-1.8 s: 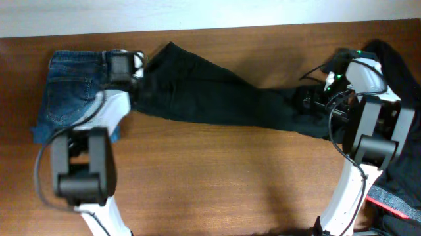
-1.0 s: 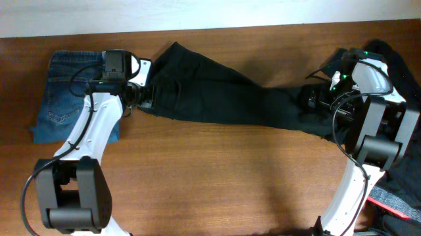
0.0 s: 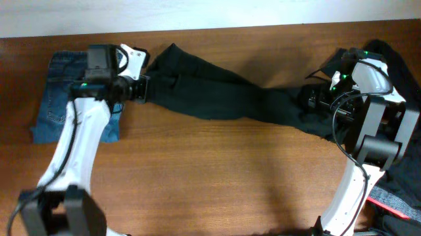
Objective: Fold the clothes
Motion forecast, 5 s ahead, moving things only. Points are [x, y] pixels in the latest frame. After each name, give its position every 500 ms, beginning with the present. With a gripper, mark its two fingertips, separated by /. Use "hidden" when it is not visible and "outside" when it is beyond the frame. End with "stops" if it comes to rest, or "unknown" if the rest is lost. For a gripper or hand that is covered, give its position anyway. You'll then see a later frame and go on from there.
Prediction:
black pants: [233, 97] [234, 99] [233, 100] [233, 100] [234, 100] [237, 100] [242, 100] [236, 109] [236, 115] [236, 109] [236, 111]
robot's left gripper: [147, 82]/[147, 82] [146, 91]/[146, 91] [143, 83]/[143, 83] [144, 82]/[144, 82] [144, 82]/[144, 82] [144, 80]/[144, 80] [143, 77]/[143, 77] stops
robot's right gripper: [308, 113]/[335, 123] [310, 112]/[337, 122] [326, 91]/[356, 100] [318, 100]/[349, 105] [315, 114]/[330, 117] [323, 119]/[324, 119] [334, 104]/[334, 104] [320, 144]/[321, 144] [306, 150]/[307, 150] [324, 121]/[334, 132] [327, 110]/[344, 120]

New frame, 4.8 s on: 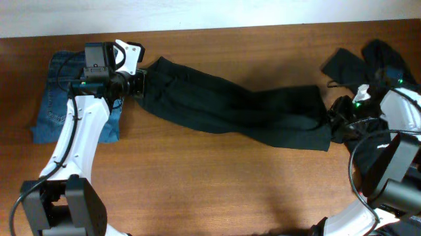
black pants: [236, 109] [236, 112] [236, 108] [236, 103] [235, 99] [233, 95] [231, 91] [230, 89] [230, 90] stops
robot's left gripper: [143, 75]/[143, 75] [143, 76]/[143, 76] [143, 76]/[143, 76] [143, 76]/[143, 76] [140, 63]/[140, 63] [140, 58]/[141, 58] [141, 60]/[145, 61] [131, 73]/[150, 74] [118, 35]/[144, 38] [164, 47]/[179, 51] [173, 86]/[185, 88]
robot's right gripper: [323, 118]/[337, 129] [325, 122]/[344, 129] [311, 144]/[326, 149] [313, 139]/[313, 139] [332, 97]/[332, 97] [334, 83]/[334, 84] [326, 91]/[332, 93] [324, 107]/[336, 111] [337, 84]/[354, 89] [313, 72]/[323, 73] [296, 98]/[304, 99]

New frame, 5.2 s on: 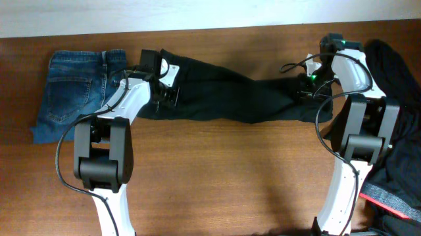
black pants: [228, 94] [226, 96] [225, 96] [224, 97] [224, 97] [224, 97] [222, 96] [243, 88] [218, 90] [233, 91] [258, 92]
robot's left gripper: [170, 98]/[181, 100] [160, 100]/[170, 101] [153, 102]/[163, 103] [150, 103]/[159, 103] [149, 103]/[159, 103] [149, 103]/[159, 103] [146, 97]/[157, 97] [133, 76]/[150, 76] [134, 77]/[151, 77] stops
robot's right gripper: [296, 100]/[304, 101] [297, 104]/[305, 106] [294, 103]/[307, 106] [328, 81]/[355, 87] [314, 104]/[338, 108] [309, 107]/[322, 109] [315, 109]/[316, 109] [337, 86]/[338, 86] [276, 83]/[277, 83] [320, 86]/[321, 86] [353, 91]/[355, 91]

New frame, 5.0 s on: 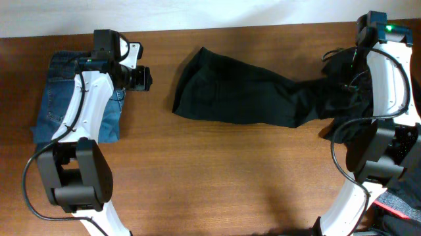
black pants: [258, 92] [248, 92] [241, 92] [241, 91] [241, 91] [240, 92] [236, 93] stops
robot's right gripper: [353, 91]/[355, 91] [313, 84]/[315, 84] [256, 89]/[269, 85] [235, 94]/[257, 85] [279, 63]/[297, 62] [262, 88]/[279, 87] [244, 104]/[261, 102] [239, 107]/[259, 104] [237, 81]/[260, 75] [235, 102]/[261, 96] [247, 106]/[254, 104]

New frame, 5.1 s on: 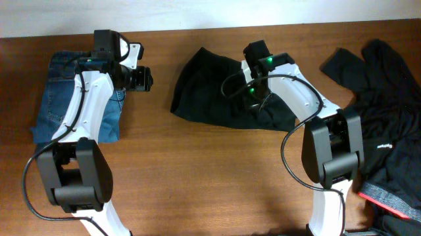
black pants: [234, 94] [226, 91] [211, 90] [199, 88] [188, 87] [174, 91] [171, 94] [168, 97] stops
robot's left gripper: [135, 80]/[152, 80] [135, 79]/[152, 80] [135, 79]/[152, 80] [136, 80]/[150, 80] [102, 75]/[117, 73] [103, 75]/[118, 73] [103, 75]/[118, 73] [102, 76]/[117, 74] [106, 75]/[120, 73] [150, 69]/[161, 70] [148, 101]/[158, 100]
robot's right gripper: [250, 105]/[252, 104] [242, 70]/[246, 69] [207, 68]/[212, 66] [204, 70]/[208, 68] [162, 78]/[165, 75] [154, 105]/[157, 103] [131, 102]/[135, 98] [131, 125]/[146, 108] [173, 59]/[186, 51] [183, 92]/[187, 89] [196, 92]/[201, 90]

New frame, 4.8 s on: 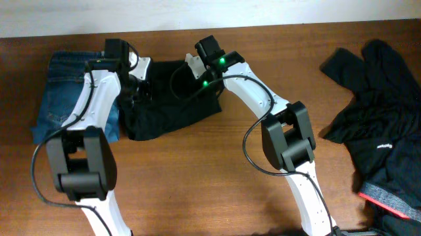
black pants: [167, 98] [167, 98] [167, 98] [167, 98] [167, 98] [167, 98] [167, 98] [163, 97] [185, 94] [225, 95] [230, 96]
robot's left gripper: [150, 95]/[160, 94] [144, 102]/[155, 102] [143, 102]/[156, 103] [142, 102]/[158, 102] [142, 101]/[158, 102] [142, 101]/[158, 102] [142, 101]/[158, 102] [141, 100]/[157, 101] [147, 95]/[164, 95] [142, 78]/[160, 78] [142, 75]/[163, 76]
robot's right gripper: [190, 96]/[194, 94] [201, 90]/[207, 88] [229, 94]/[236, 92] [213, 107]/[228, 108] [189, 105]/[211, 108] [193, 111]/[216, 120] [198, 98]/[220, 110] [191, 91]/[204, 97] [212, 99]/[212, 99] [268, 98]/[269, 99] [274, 87]/[278, 88]

